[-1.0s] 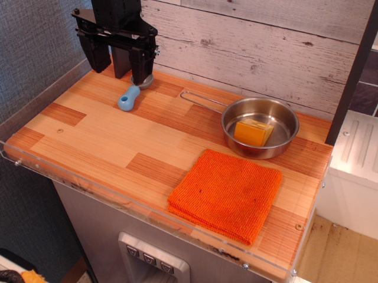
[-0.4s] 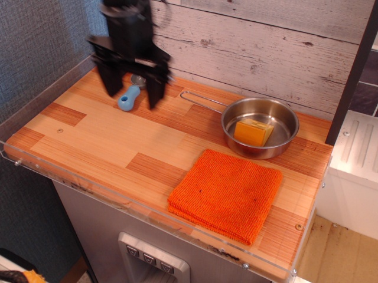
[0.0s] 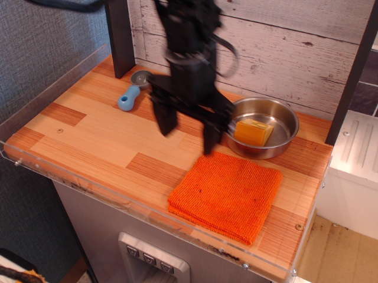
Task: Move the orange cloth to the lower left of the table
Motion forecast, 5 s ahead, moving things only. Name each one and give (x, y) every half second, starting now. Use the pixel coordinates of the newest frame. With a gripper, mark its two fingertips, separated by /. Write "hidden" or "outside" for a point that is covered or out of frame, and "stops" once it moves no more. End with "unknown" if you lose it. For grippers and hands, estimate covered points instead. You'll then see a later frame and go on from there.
orange cloth: (226, 195) (226, 195) (226, 195) (223, 194) (219, 191) (188, 185) (144, 171) (120, 159) (89, 148) (80, 142) (81, 139)
black robot gripper: (166, 134)/(208, 154) (183, 163)/(227, 184) (194, 182)/(239, 203) (192, 184)/(234, 205) (190, 183)/(229, 202) (160, 176)/(196, 195) (117, 165)/(151, 182) (96, 153)/(125, 171) (64, 147)/(93, 162) (56, 140)/(82, 155) (59, 132)/(86, 148)

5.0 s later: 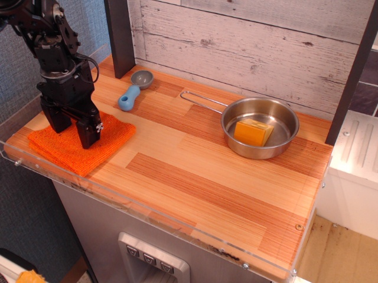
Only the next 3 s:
orange cloth: (81, 139) (92, 126) (96, 109) (96, 116) (79, 114) (81, 119) (84, 123)
black robot gripper: (59, 132)/(86, 148) (55, 100)/(85, 114) (50, 81)/(80, 97) (47, 83)/(76, 100) (32, 82)/(65, 97) (29, 87)/(62, 101) (28, 91)/(62, 105)

